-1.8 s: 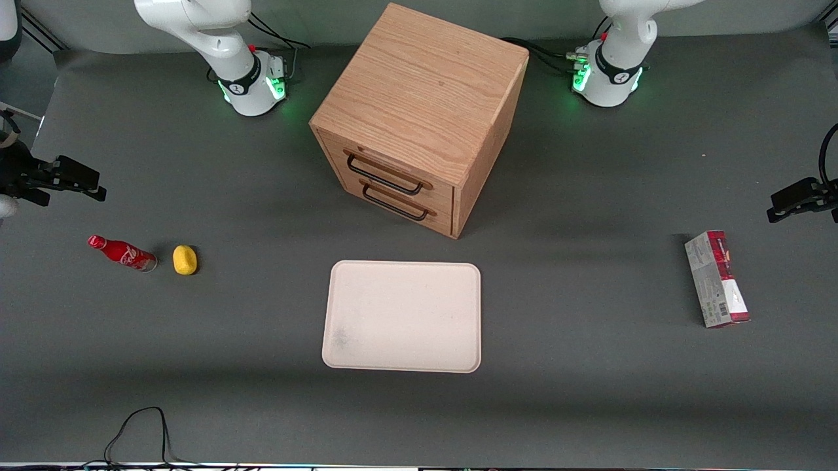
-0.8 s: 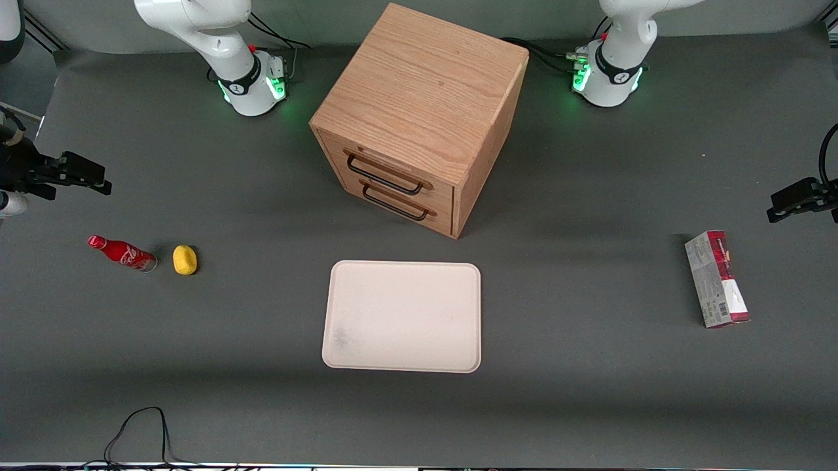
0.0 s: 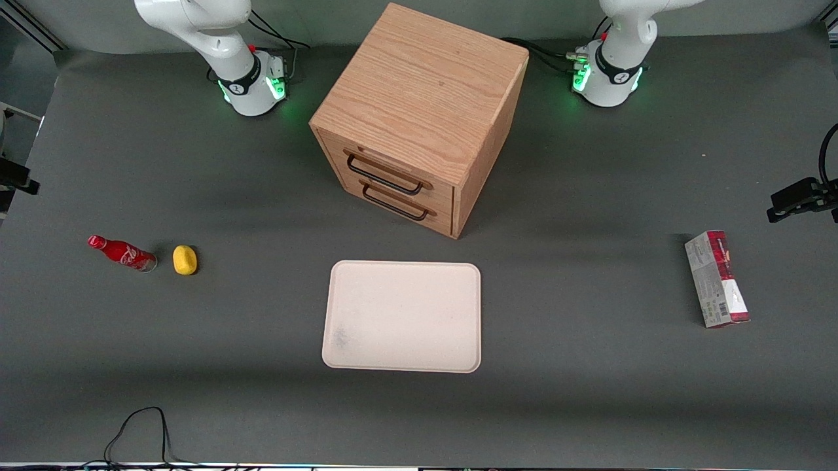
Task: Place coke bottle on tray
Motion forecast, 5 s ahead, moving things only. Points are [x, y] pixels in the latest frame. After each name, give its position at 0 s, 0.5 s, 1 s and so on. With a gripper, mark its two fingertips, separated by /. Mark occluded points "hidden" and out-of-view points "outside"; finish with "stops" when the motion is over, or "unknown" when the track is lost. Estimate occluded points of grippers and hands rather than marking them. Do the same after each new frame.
red coke bottle: [126, 254] [126, 254] [126, 254] [126, 254] [126, 254] [126, 254] [125, 254] [116, 252] [44, 229] [13, 216] [73, 236]
gripper: outside/[39, 190] outside outside/[38, 203] [47, 230]/[87, 225] [76, 245]/[113, 241] [88, 245]/[124, 242] [100, 246]/[119, 244] [97, 245]/[111, 243] [1, 222]/[19, 218] outside [26, 225]/[48, 217]

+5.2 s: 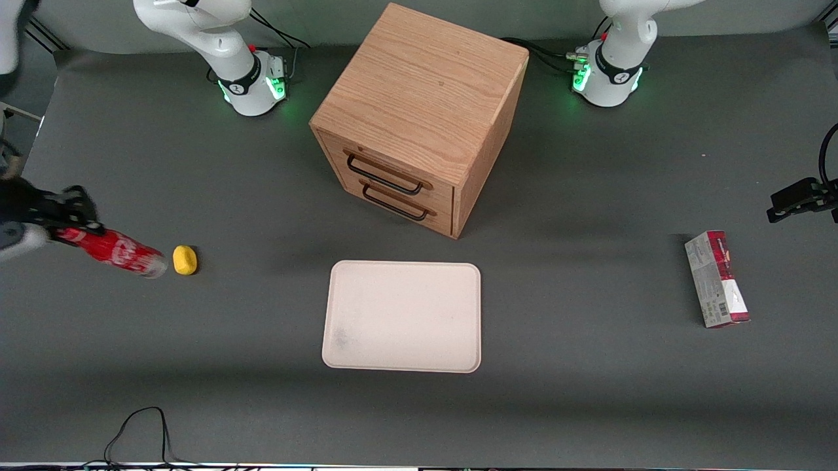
red coke bottle: [114, 250] [245, 276] [307, 272] [329, 298] [338, 318] stops
gripper: [84, 241]/[105, 232] [220, 268]/[239, 260] [287, 256]/[306, 248] [309, 288]/[326, 280] [326, 316]/[340, 310] [328, 319]/[343, 313] [316, 325]/[354, 310] [288, 297]/[331, 280] [202, 222]/[255, 207] [123, 203]/[175, 198] [77, 203]/[126, 204]

